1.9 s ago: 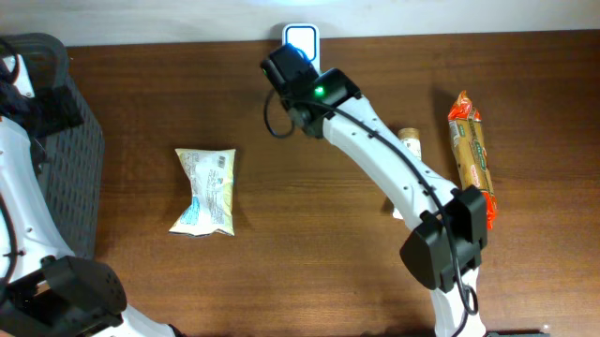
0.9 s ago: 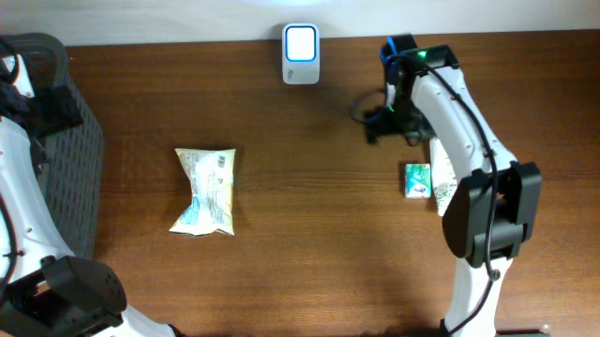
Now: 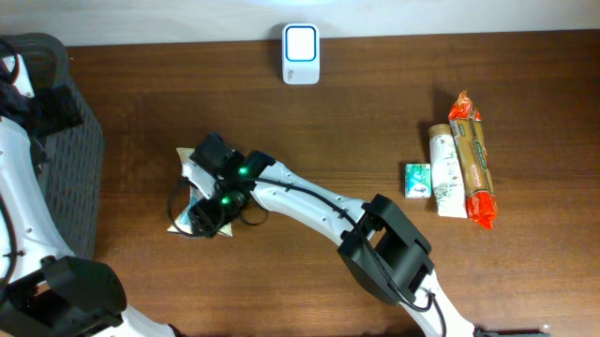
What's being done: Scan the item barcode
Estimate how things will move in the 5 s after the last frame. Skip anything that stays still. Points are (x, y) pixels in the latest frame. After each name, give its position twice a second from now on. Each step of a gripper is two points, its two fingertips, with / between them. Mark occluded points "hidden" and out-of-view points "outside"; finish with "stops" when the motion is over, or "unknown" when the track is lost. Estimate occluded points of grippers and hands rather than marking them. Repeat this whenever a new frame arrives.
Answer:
pale yellow snack pouch: (204, 192) (206, 191) (244, 192) (271, 194) (270, 193) (265, 190) (257, 187) (251, 184) (242, 186) (260, 177) (265, 168)
robot's right gripper: (194, 235)/(216, 217) (216, 236)/(232, 226) (259, 224)/(259, 224) (333, 137)/(364, 136) (283, 205)/(321, 217) (286, 209)/(322, 213) (274, 193)/(304, 198) (265, 176)/(294, 184) (256, 197)/(266, 200) (287, 186)/(287, 186) (298, 169)/(331, 172)

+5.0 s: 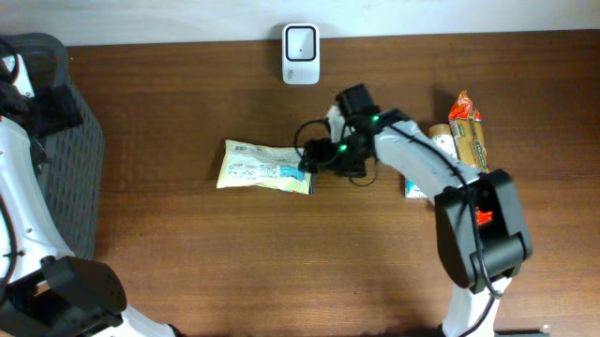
pale yellow snack pouch: (265, 168) (247, 167) (269, 133) (293, 110) (322, 102) (327, 9) (315, 14) (302, 19) (302, 82) (391, 143) (448, 155)
robot's right gripper: (298, 169)/(331, 172) (262, 169)/(282, 175) (280, 167)/(280, 167) (320, 117)/(320, 117) (349, 102)/(349, 102) (338, 19)/(338, 19) (321, 25)/(321, 25) (316, 18)/(316, 18) (270, 93)/(270, 93) (463, 134)/(464, 134) (491, 98)/(538, 115)

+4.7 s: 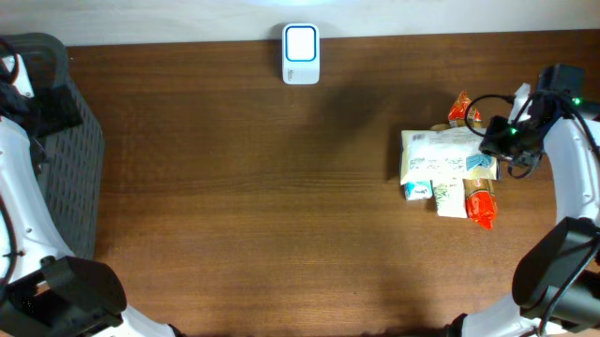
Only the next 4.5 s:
robot's left gripper: (16, 133)/(70, 113) (16, 133)/(70, 113) (16, 133)/(70, 113) (16, 133)/(70, 113) (16, 133)/(70, 113) (19, 131)/(76, 112) (113, 174)/(170, 170) (143, 211)/(196, 217) stops
robot's right gripper: (480, 148)/(492, 152) (462, 139)/(511, 145) (466, 172)/(527, 160) (410, 203)/(460, 188) (410, 208)/(458, 198) stops

